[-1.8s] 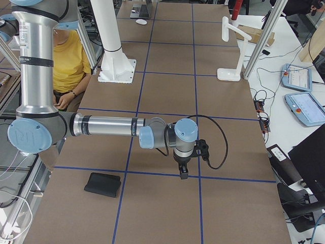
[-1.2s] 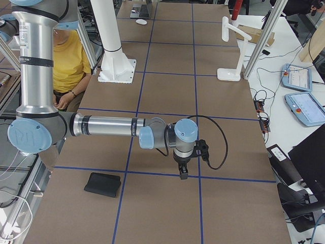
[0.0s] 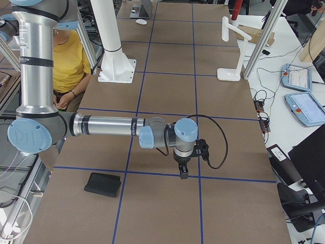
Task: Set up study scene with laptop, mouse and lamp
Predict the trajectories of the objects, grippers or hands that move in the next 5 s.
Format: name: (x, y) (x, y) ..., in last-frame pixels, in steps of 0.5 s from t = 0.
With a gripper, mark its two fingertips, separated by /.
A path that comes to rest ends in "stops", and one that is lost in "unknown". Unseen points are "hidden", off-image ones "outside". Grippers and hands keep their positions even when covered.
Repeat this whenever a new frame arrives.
grey laptop: (143, 9) (146, 7) (150, 6) (158, 5) (171, 5) (183, 5) (192, 9) (196, 18) (197, 29) (196, 41) (196, 48)
robot's left gripper: outside outside outside outside outside outside outside outside (203, 0)/(204, 0) (201, 12)/(201, 12) (201, 21)/(201, 21)

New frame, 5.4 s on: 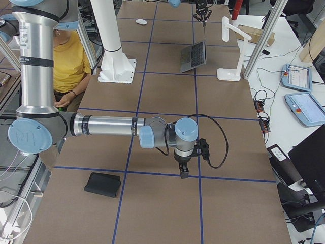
grey laptop: (196, 52) (198, 56) (201, 60) (203, 62) stops
robot's left gripper: (204, 27)/(205, 27) (208, 34)/(209, 34) (210, 40)/(211, 40) (209, 42)/(210, 42) (207, 43)/(212, 41) (203, 39)/(214, 35) (194, 26)/(204, 23) (183, 13)/(189, 12) (173, 2)/(175, 4) outside/(164, 2) (165, 2)/(163, 5)

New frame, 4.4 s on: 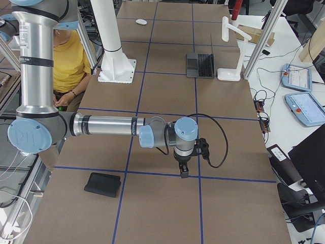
robot's left gripper: outside/(166, 2) (165, 1)/(163, 4) (162, 7)/(160, 8) (154, 12)/(151, 15) (148, 11)/(144, 15) (146, 12)/(141, 16) (146, 15)/(141, 18) (145, 17)/(140, 21) (144, 19)/(140, 23) stops

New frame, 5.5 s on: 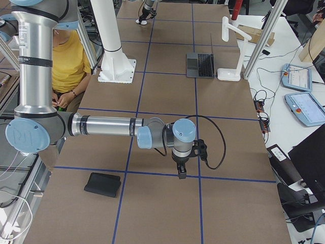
robot's left gripper: (144, 22)/(140, 26) (145, 22)/(141, 25) (148, 20)/(144, 23) (154, 18)/(150, 21) (163, 15)/(159, 18) (167, 12)/(163, 15) (169, 8)/(166, 12) stops
robot's right gripper: (178, 158)/(181, 175) (181, 153)/(185, 170) (177, 152)/(181, 169) (155, 162)/(157, 180) (138, 167)/(136, 184) (153, 162)/(143, 176) (151, 166)/(135, 176) (147, 186)/(129, 194) (142, 188)/(124, 195) (133, 193)/(114, 196) (126, 192)/(108, 191)

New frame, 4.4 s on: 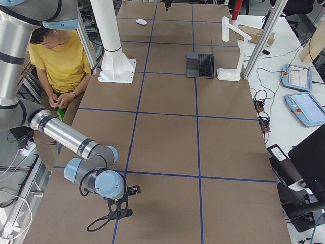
black mouse pad: (103, 185) (103, 185) (103, 185) (103, 185) (103, 185) (103, 184) (102, 184) (101, 184) (103, 182) (107, 179) (111, 176)
robot's right gripper: (134, 193)/(116, 196) (127, 192)/(109, 191) (125, 190)/(109, 189) (123, 191)/(107, 191) (118, 194)/(104, 194) (117, 194)/(104, 194) (115, 196)/(102, 197) (113, 197)/(103, 198) (113, 195)/(105, 196) (115, 188)/(115, 188) (125, 179)/(125, 179)

